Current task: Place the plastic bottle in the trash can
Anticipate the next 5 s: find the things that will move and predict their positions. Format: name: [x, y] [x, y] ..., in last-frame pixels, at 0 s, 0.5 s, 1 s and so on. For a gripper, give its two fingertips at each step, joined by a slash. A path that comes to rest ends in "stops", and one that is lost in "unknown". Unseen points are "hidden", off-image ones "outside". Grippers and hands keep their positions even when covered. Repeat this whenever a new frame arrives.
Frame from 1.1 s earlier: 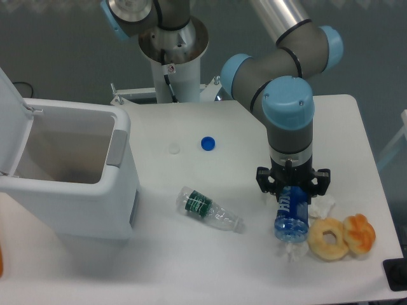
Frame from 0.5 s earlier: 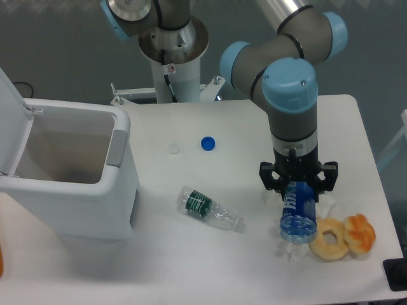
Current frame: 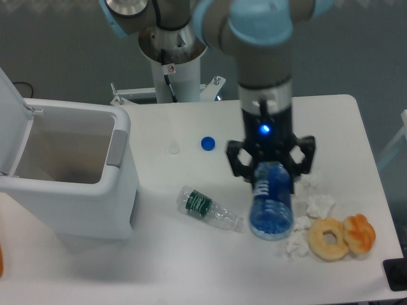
blue plastic bottle: [272, 197] [186, 176] [119, 165] [52, 153] [39, 159] [37, 161] [52, 171] [79, 187] stops
gripper: [288, 190]/[265, 190] [200, 176]/[174, 177] [127, 141]/[99, 138] [75, 154]/[47, 147] [62, 162]/[33, 153] [59, 163]/[31, 154] [67, 163]/[24, 147] [69, 157]/[19, 138] [120, 162]/[71, 147] [258, 170]/[211, 165] [287, 182]/[250, 169]

